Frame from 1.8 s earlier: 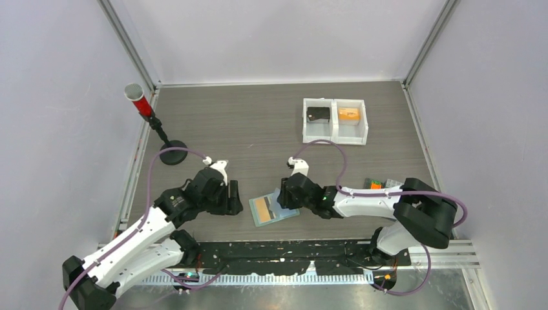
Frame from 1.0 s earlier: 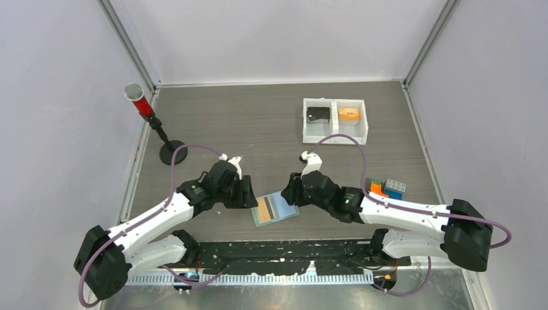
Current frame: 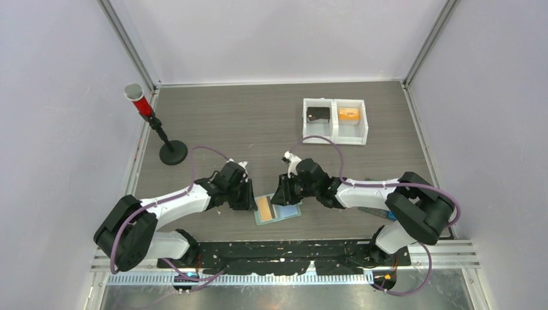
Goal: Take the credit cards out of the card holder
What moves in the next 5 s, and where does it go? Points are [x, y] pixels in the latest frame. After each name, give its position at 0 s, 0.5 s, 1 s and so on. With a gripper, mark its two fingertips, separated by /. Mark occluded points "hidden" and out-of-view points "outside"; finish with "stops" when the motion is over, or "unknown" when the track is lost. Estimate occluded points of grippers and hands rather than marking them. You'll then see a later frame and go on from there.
light blue-green card holder: [277, 208] [277, 208] [278, 208] [279, 208] [281, 207] [282, 207] [283, 207] [286, 206] stops
orange card with black stripe: [266, 208] [267, 208] [268, 208] [269, 208] [271, 208] [273, 208] [275, 207] [278, 206] stops
robot's left gripper: [252, 208]/[256, 207] [254, 207]/[257, 206] [254, 207]/[257, 207] [255, 207]/[257, 207] [257, 206]/[260, 206] [258, 205]/[261, 205] [259, 205]/[261, 205] [259, 205]/[261, 205] [259, 205]/[261, 205] [264, 209]/[267, 209] [272, 206]/[275, 206]
robot's right gripper: [271, 202]/[275, 200] [273, 201]/[276, 200] [275, 202]/[278, 201] [273, 202]/[274, 202] [277, 202]/[278, 202] [280, 201]/[281, 201] [282, 200]/[282, 201] [286, 199]/[286, 199] stops

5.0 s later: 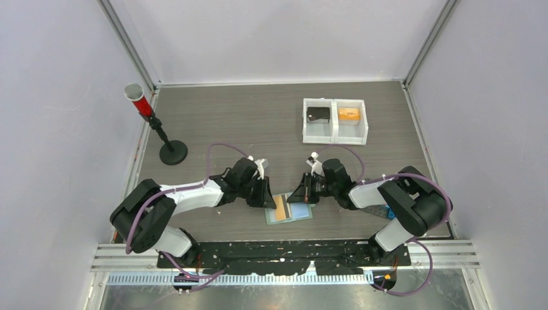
orange card with black stripe: [281, 207] [281, 207] [282, 207] [285, 206] [281, 206] [281, 206] [284, 206] [285, 204] [295, 187] hidden hidden
robot's left gripper: [273, 206]/[276, 206] [273, 206]/[275, 206] [272, 206]/[274, 205] [271, 206]/[273, 206] [265, 206]/[272, 205] [269, 203]/[272, 202] [274, 203]/[276, 203] [274, 203]/[276, 203] [265, 201]/[272, 200] [264, 180]/[275, 175] [271, 184]/[277, 178]
robot's right gripper: [288, 200]/[288, 200] [287, 200]/[288, 200] [289, 200]/[290, 200] [292, 199]/[292, 199] [304, 179]/[305, 179] [294, 189]/[300, 188] [287, 198]/[295, 197] [287, 197]/[288, 197] [297, 180]/[297, 180] [292, 180]/[293, 179] [285, 189]/[285, 188]

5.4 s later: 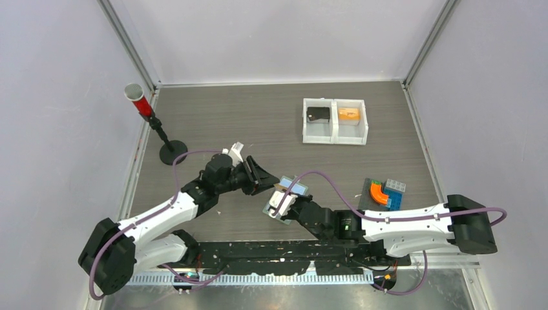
orange card with black stripe: [281, 188] [283, 187] [285, 194] [285, 207] [284, 215] [283, 218] [280, 216] [293, 176] [310, 131] [338, 114] [350, 113]
robot's left gripper: [274, 184]/[278, 179] [276, 182]/[276, 182] [277, 186]/[277, 186] [278, 198]/[279, 198] [278, 204]/[278, 204] [279, 206]/[279, 206] [273, 197]/[281, 202] [246, 180]/[265, 187] [216, 180]/[239, 186] [207, 188]/[231, 196] [205, 188]/[229, 196]
robot's right gripper: [282, 190]/[283, 190] [279, 199]/[287, 186] [290, 179]/[299, 171] [287, 193]/[292, 183] [285, 209]/[286, 201] [284, 209]/[284, 208] [281, 210]/[281, 210] [288, 183]/[288, 183] [316, 128]/[316, 128] [348, 121]/[348, 121] [355, 113]/[355, 114]

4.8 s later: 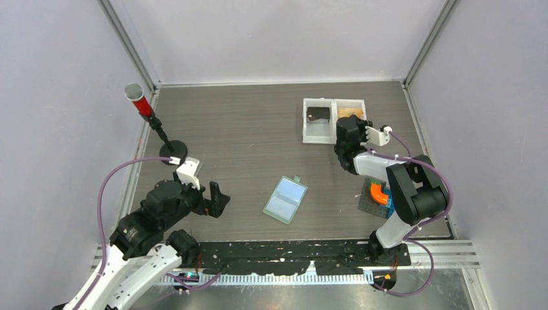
robot's right gripper: [354, 116]/[354, 117] [355, 112]/[355, 113] [357, 110]/[357, 110] [352, 113]/[352, 113] [351, 114]/[351, 115] [351, 109]/[351, 114] [352, 105]/[354, 114] [329, 99]/[335, 106] [276, 182]/[287, 177] [277, 207]/[287, 193] [278, 211]/[288, 197]

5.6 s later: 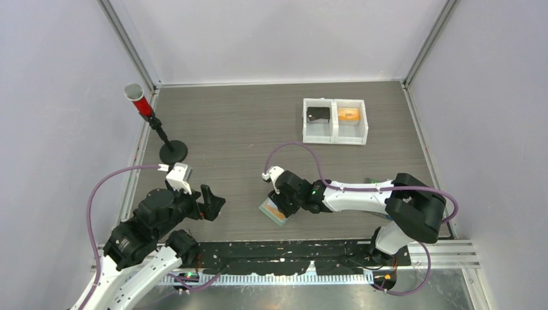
light blue-green card holder: [283, 201] [277, 205] stops
robot's left gripper: [201, 193]/[225, 198] [220, 203]/[238, 203] [237, 204]/[248, 204] [229, 202]/[245, 201] [213, 196]/[233, 194] [212, 196]/[232, 194] [218, 204]/[235, 201] [237, 208]/[243, 207] [240, 208]/[247, 206] [238, 207]/[247, 205] [231, 205]/[242, 204]
robot's right gripper: [280, 210]/[286, 203] [273, 212]/[278, 209] [272, 209]/[278, 207] [270, 201]/[283, 196] [257, 214]/[273, 204] [258, 215]/[273, 205] [260, 210]/[269, 206] [265, 209]/[270, 207] [269, 203]/[275, 201] [291, 193]/[299, 191] [270, 196]/[281, 192]

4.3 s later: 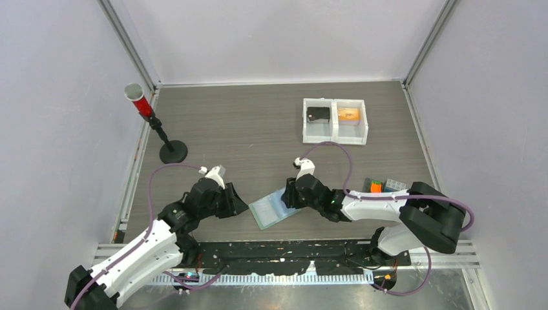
robot's left gripper: [240, 207]/[247, 206] [234, 205]/[244, 204] [227, 203]/[238, 201] [225, 202]/[236, 201] [224, 205]/[236, 203] [224, 205]/[236, 204] [224, 205]/[236, 204] [224, 206]/[236, 204] [225, 206]/[236, 204] [227, 206]/[237, 205] [235, 206]/[241, 205]
robot's right gripper: [282, 197]/[290, 195] [284, 192]/[294, 189] [261, 209]/[274, 202] [260, 208]/[273, 200] [260, 211]/[274, 203] [258, 212]/[272, 202] [256, 213]/[273, 202] [255, 213]/[271, 203] [256, 215]/[272, 205] [257, 212]/[267, 206] [261, 212]/[267, 209]

